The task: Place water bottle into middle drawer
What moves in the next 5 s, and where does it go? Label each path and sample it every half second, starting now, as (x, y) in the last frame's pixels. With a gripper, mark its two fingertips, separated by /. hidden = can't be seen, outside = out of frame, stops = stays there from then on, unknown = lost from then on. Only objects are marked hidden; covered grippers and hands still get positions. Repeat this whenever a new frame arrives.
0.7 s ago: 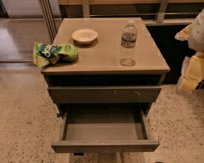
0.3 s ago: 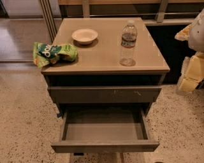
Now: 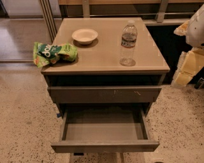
robot gripper: (176, 85)/(175, 32) (161, 67)/(166, 23) (145, 51)/(154, 14) (137, 46)/(147, 14) (132, 46)/(143, 17) (128, 47)/(140, 20) (124, 46)/(133, 22) (122, 44)/(128, 24) (123, 41)/(127, 26) (123, 39)/(128, 28) (123, 39)/(129, 26)

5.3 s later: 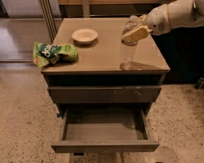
clear plastic water bottle: (129, 41) (129, 43) (128, 51) (129, 72) (126, 101) (126, 102) (128, 107) (128, 115) (127, 118) (125, 124) (123, 125)
robot gripper: (123, 39)/(129, 25) (123, 41)/(130, 27) (122, 49)/(128, 34) (123, 72)/(128, 58) (120, 101)/(123, 88) (121, 103)/(123, 90) (123, 109)/(124, 96) (123, 116)/(124, 105) (122, 118)/(123, 107) (120, 123)/(120, 112) (118, 125)/(119, 114)

